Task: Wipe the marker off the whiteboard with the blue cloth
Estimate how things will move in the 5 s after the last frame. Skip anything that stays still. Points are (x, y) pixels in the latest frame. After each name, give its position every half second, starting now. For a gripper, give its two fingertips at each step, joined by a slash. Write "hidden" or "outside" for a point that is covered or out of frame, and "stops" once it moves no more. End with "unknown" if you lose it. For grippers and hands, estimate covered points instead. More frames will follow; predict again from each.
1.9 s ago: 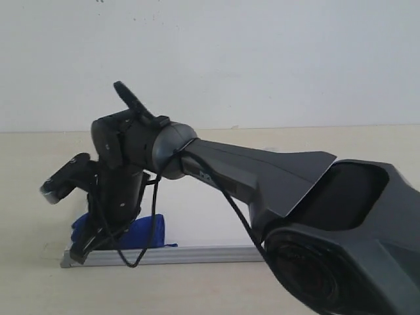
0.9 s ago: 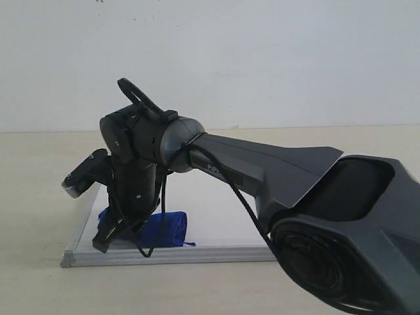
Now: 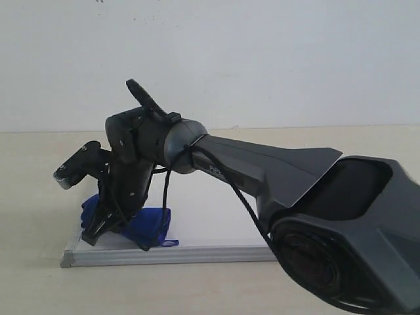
blue cloth: (126, 222) (106, 220) (98, 200) (97, 169) (113, 169) (118, 184) (104, 205) (126, 199) (121, 203) (116, 207) (109, 212)
robot's right gripper: (105, 235)/(116, 221) (98, 216)/(110, 205) (136, 180)/(148, 171) (94, 201)/(106, 191) (97, 158)/(109, 150) (105, 185)/(116, 176) (81, 214)/(93, 205) (123, 196)/(132, 185) (98, 221)/(107, 209) (139, 181)/(148, 170) (112, 208)/(121, 197)

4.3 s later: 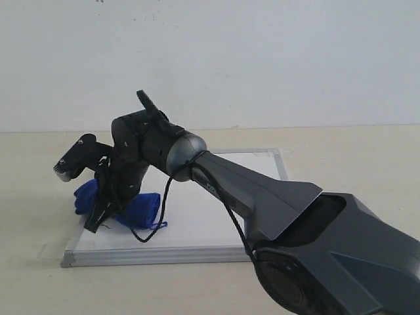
blue cloth: (118, 205) (112, 210) (106, 215) (104, 214) (121, 198) (142, 187) (146, 198) (173, 201) (207, 202) (268, 194) (317, 188)
robot's right gripper: (107, 212)/(116, 200) (140, 186)/(149, 176) (84, 235)/(93, 222) (100, 213)/(109, 200) (117, 194)/(125, 181) (97, 220)/(105, 207) (151, 183)/(160, 171) (128, 165)/(140, 154) (176, 207)/(187, 194) (291, 155)/(307, 152) (293, 183)/(308, 181)

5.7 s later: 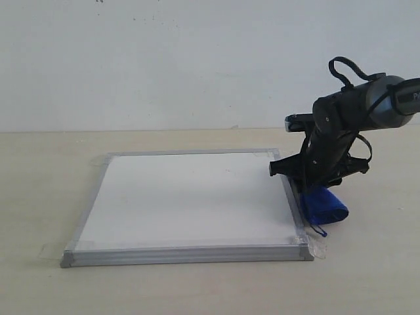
robot's right gripper: (293, 192)/(313, 191) (286, 191)/(311, 192) (301, 143)/(341, 140) (352, 147)/(352, 147) (311, 161)/(311, 161) (311, 192)/(311, 192) (325, 171)/(325, 171) (373, 192)/(373, 192) (393, 177)/(393, 177) outside outside

